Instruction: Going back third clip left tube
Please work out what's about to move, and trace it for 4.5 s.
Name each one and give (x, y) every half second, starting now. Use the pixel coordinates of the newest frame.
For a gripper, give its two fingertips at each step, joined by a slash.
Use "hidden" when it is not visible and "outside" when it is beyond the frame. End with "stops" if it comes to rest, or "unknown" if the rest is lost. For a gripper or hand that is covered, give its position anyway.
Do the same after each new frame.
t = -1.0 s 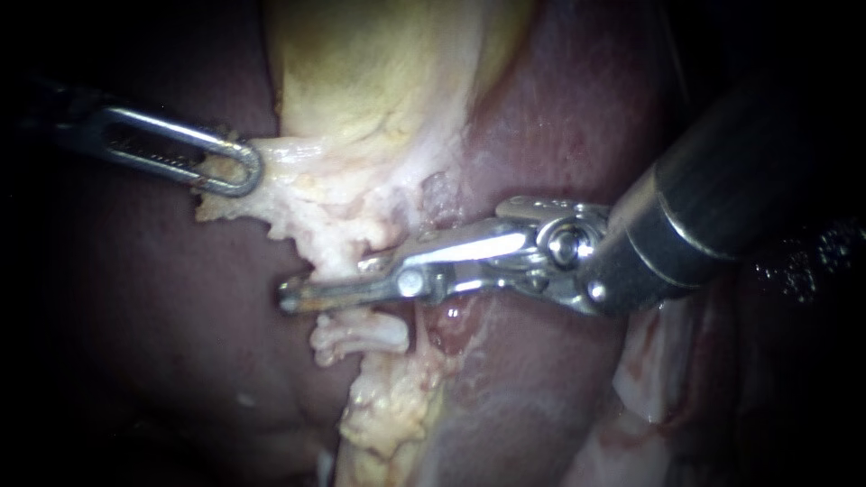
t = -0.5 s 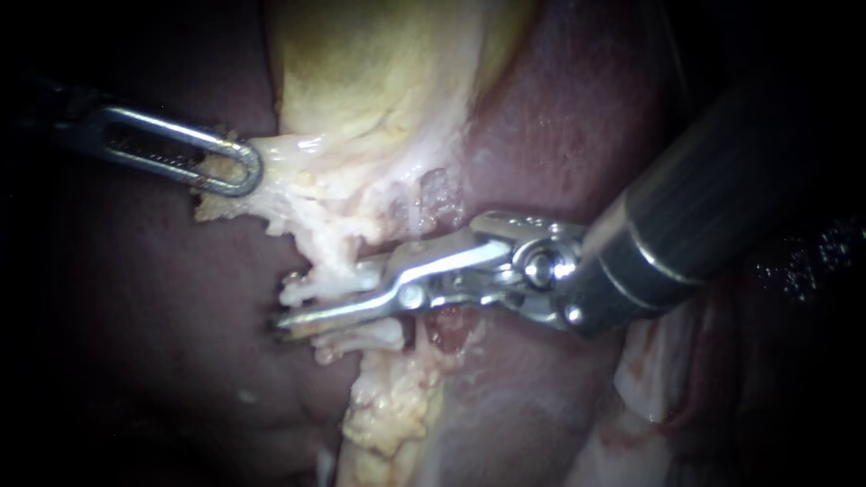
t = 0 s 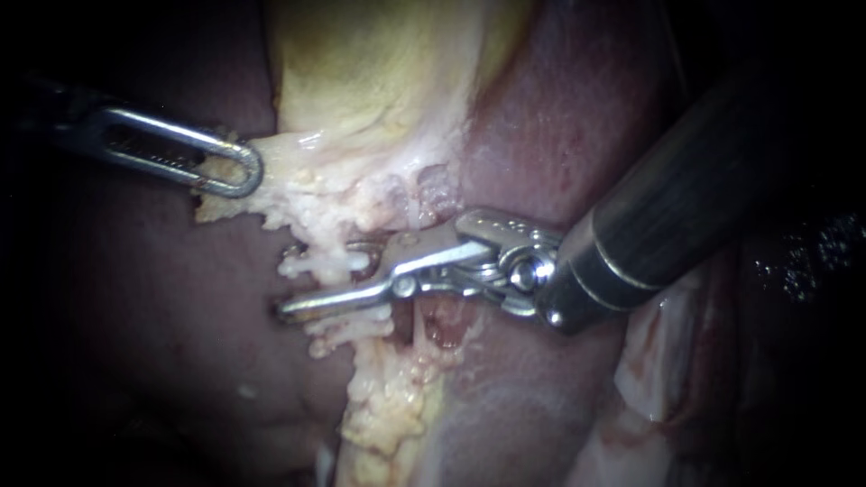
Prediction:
white surgical clip: (325, 262) (329, 266) (334, 269) (322, 264) (322, 260) (323, 260) (325, 262) (326, 265) (329, 265) (360, 265)
yellowish gallbladder with duct: (374, 119) (373, 119) (372, 119) (371, 119) (371, 119) (371, 119) (371, 120) (371, 120) (374, 120) (394, 124)
left gripper: (261, 174)/(254, 180) (260, 174)/(254, 180) (260, 174)/(253, 180) (260, 176)/(253, 181) (260, 176)/(253, 181) (261, 176)/(254, 181) (260, 176)/(254, 181) (260, 176)/(253, 181) (262, 176)/(256, 181) (315, 191)/(307, 196)
right gripper: (280, 311)/(303, 252) (303, 306)/(320, 248) (326, 300)/(337, 243) (284, 321)/(311, 252) (284, 319)/(311, 248) (332, 319)/(338, 249) (409, 321)/(407, 241) (486, 323)/(476, 234) (513, 325)/(503, 235) (517, 323)/(509, 234)

